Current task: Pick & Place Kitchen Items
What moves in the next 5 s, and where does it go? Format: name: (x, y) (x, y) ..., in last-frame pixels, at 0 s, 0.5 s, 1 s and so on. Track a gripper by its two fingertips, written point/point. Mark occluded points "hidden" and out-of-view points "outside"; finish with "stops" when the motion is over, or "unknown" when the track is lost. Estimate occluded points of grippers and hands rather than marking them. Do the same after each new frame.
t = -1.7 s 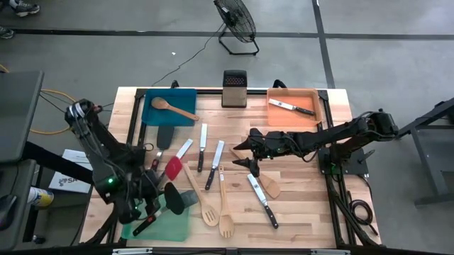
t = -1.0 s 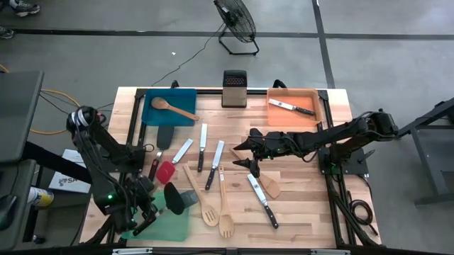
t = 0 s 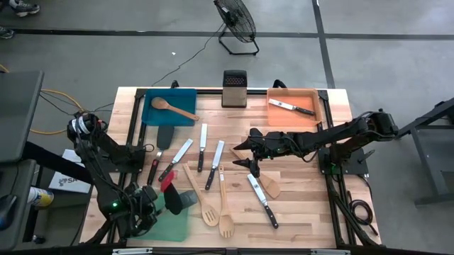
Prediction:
robot's left gripper: (151, 203)/(153, 208) (147, 205)/(150, 210) (151, 205)/(154, 211) (149, 202)/(152, 207) (144, 174)/(149, 178) (151, 158)/(157, 161) (153, 153)/(162, 158) stops

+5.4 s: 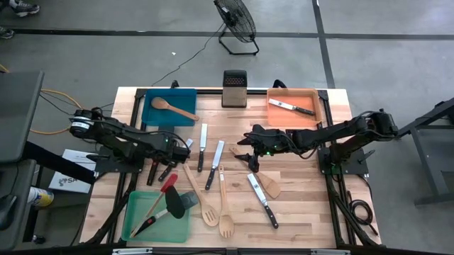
black spatula with dark handle: (159, 154) (159, 154) (158, 154) (159, 153) (160, 150) (160, 152) (161, 153) (159, 162) (156, 175) (152, 188) (147, 194)
robot's left gripper: (153, 156)/(161, 159) (155, 158)/(161, 160) (156, 156)/(157, 157) (161, 153)/(161, 153) (162, 150)/(162, 150) (160, 155)/(160, 155) (162, 152)/(162, 152) (157, 164)/(157, 164) (151, 178)/(151, 178) (150, 189)/(150, 189) (149, 195)/(149, 195)

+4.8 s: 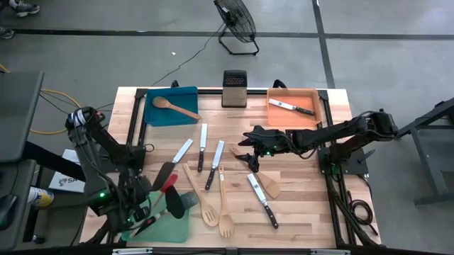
black spatula with dark handle: (147, 193) (147, 196) (148, 200) (148, 203) (148, 205) (149, 206) stops
robot's left gripper: (149, 193)/(149, 193) (152, 198)/(152, 198) (150, 204)/(150, 204) (151, 208)/(151, 208) (150, 211)/(151, 212) (148, 208)/(152, 215) (145, 208)/(151, 218) (151, 189)/(157, 200) (170, 172)/(175, 183) (183, 154)/(189, 165) (188, 139)/(193, 149)

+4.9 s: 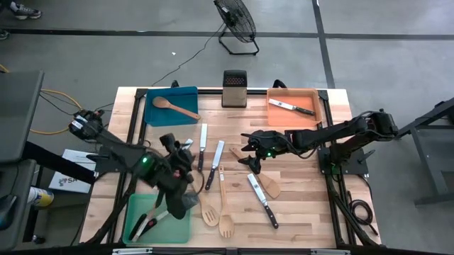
robot's left gripper: (190, 143)/(195, 154) (168, 137)/(176, 147) (154, 140)/(164, 145) (170, 138)/(179, 144) (169, 151)/(177, 157) (169, 155)/(176, 161) (169, 159)/(175, 166) (167, 161)/(173, 168) (166, 163)/(172, 170) (167, 166)/(169, 168) (169, 162)/(171, 164)

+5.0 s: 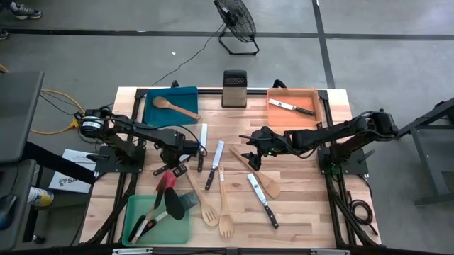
metal icing spatula with black handle: (176, 161) (179, 152) (192, 141) (206, 140) (216, 142) (218, 143) stops
robot's left gripper: (169, 162)/(171, 164) (173, 155)/(174, 157) (189, 148)/(190, 150) (208, 141)/(209, 144) (218, 142)/(218, 146) (221, 143)/(220, 147) (221, 143)/(220, 147) stops
robot's right gripper: (241, 154)/(246, 144) (241, 154)/(246, 144) (241, 155)/(246, 145) (241, 157)/(246, 147) (232, 156)/(234, 144) (227, 156)/(229, 142) (222, 154)/(223, 140) (219, 152)/(221, 138) (219, 149)/(220, 137) (219, 147)/(220, 140) (219, 149)/(220, 145)

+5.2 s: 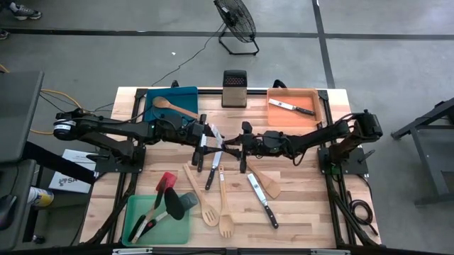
metal icing spatula with black handle: (221, 142) (239, 125) (258, 112) (272, 106) (279, 105) (286, 104) (290, 104) stops
robot's left gripper: (225, 138)/(223, 150) (215, 128)/(216, 141) (212, 129)/(212, 142) stops
robot's right gripper: (221, 147)/(221, 143) (237, 133)/(238, 130) (263, 118)/(266, 115) (280, 112)/(283, 109) (294, 108)/(297, 106) (300, 112)/(302, 109) (309, 111)/(310, 108) (302, 112)/(303, 109) (300, 114)/(302, 110) (298, 116)/(300, 112) (296, 116)/(301, 111)

